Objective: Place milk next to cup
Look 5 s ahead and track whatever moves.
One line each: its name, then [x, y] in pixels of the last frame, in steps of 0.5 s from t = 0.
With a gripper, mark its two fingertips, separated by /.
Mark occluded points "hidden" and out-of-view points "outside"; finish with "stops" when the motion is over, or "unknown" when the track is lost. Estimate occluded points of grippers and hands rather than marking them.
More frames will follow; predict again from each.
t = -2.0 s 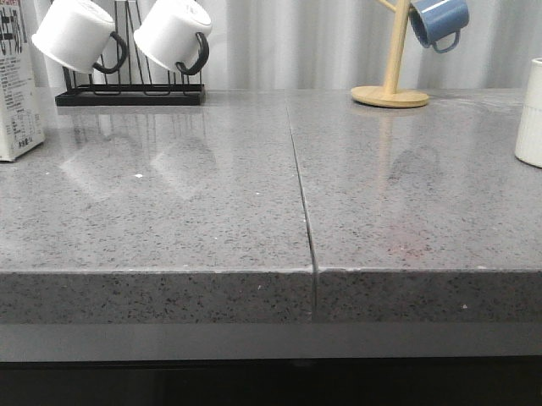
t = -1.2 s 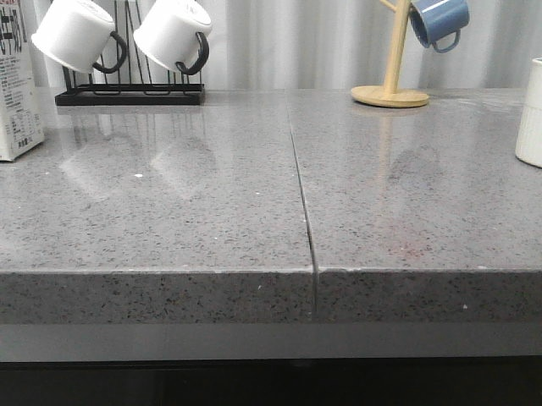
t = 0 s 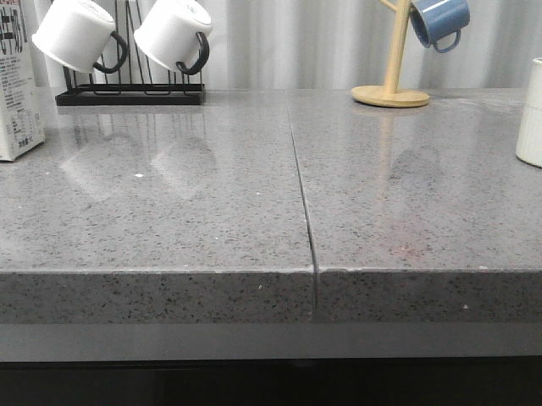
cream HOME mug: [535, 113] [535, 113] [535, 113] [533, 110] [476, 98] [363, 97] [315, 113] stops
robot's right gripper: outside outside outside outside [540, 86]/outside [373, 95]/[377, 95] [351, 105]/[363, 106] [398, 103]/[414, 104] outside outside outside

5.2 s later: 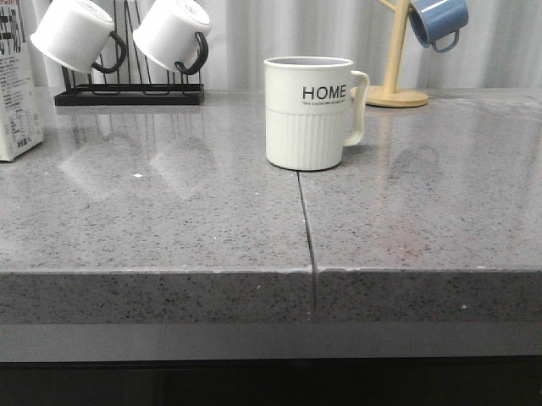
blue and white milk carton: [12, 81] [12, 81] [12, 81] [12, 81] [49, 69] [85, 58] [149, 61] [206, 75] [221, 80] stops
robot's left gripper: outside outside outside outside outside [1, 19]/[45, 14] [124, 25]/[163, 16] [193, 45]/[233, 38] [182, 39]/[244, 27] [126, 7]/[166, 1] outside

